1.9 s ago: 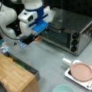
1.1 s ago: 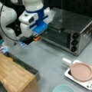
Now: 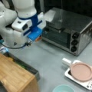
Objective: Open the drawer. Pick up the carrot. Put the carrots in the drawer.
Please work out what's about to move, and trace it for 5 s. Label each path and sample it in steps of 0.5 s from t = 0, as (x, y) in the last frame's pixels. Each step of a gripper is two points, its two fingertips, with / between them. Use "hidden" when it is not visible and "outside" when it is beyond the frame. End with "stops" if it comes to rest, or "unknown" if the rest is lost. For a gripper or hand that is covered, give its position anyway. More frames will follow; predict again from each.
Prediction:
gray drawer: (21, 70) (21, 70) (21, 70) (21, 70) (21, 70) (21, 70) (21, 70) (21, 70) (23, 69) (23, 68) (23, 68)
robot gripper: (29, 45)/(41, 36) (26, 50)/(38, 40) (26, 54)/(38, 45) (26, 59)/(37, 49) (26, 63)/(37, 53) (27, 66)/(38, 55) (28, 68)/(38, 57) (28, 68)/(38, 57) (29, 65)/(39, 55) (31, 66)/(41, 55) (31, 66)/(41, 56)

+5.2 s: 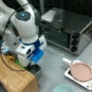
gray drawer: (23, 68) (23, 68) (23, 68) (23, 68) (23, 68) (23, 68) (23, 68) (23, 68) (24, 68) (24, 67) (26, 66)
robot gripper: (31, 66)/(41, 56) (31, 66)/(41, 56) (31, 66)/(41, 56) (31, 66)/(41, 56) (31, 66)/(41, 56) (31, 66)/(41, 56) (31, 66)/(41, 56) (31, 66)/(41, 56) (31, 66)/(42, 56) (32, 65)/(43, 55) (33, 64)/(44, 54)

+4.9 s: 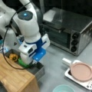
gray drawer: (26, 66) (26, 66) (26, 66) (27, 65) (29, 64) (30, 63) stops
robot gripper: (33, 64)/(44, 54) (33, 64)/(44, 54) (33, 64)/(45, 54) (34, 63)/(46, 54) (36, 61)/(48, 52) (37, 61)/(49, 51) (34, 62)/(46, 53) (29, 61)/(42, 52) (30, 57)/(43, 48) (36, 57)/(49, 48) (43, 61)/(55, 51)

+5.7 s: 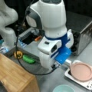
robot gripper: (53, 67)/(63, 55) (52, 82)/(61, 68) (52, 90)/(60, 77) (55, 90)/(63, 80) (57, 90)/(64, 83) (58, 90)/(65, 85) (58, 90)/(65, 86) (58, 90)/(65, 87) (59, 90)/(65, 88) (59, 90)/(65, 89) (61, 90)/(66, 90)

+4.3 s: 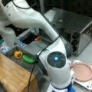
robot gripper: (59, 90)/(65, 88) (60, 90)/(66, 90) (61, 90)/(66, 90) (62, 90)/(65, 90) (63, 90)/(65, 90) (63, 90)/(65, 89) (60, 88)/(62, 85) (57, 84)/(58, 81) (53, 80)/(55, 77) (51, 73)/(53, 71) (50, 67)/(51, 64)

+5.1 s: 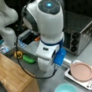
orange carrot: hidden hidden (32, 51) (31, 52) (31, 55) (32, 58) (32, 62) (33, 64) (33, 64) (32, 64) (33, 65)
robot gripper: (49, 66)/(50, 63) (40, 58)/(40, 56) (32, 53)/(32, 50) (32, 53)/(31, 51) (33, 56)/(32, 54) (33, 59)/(32, 57) (34, 62)/(33, 60) (35, 65)/(34, 62) (35, 65)/(33, 63) (35, 65)/(32, 62) (37, 67)/(31, 59)

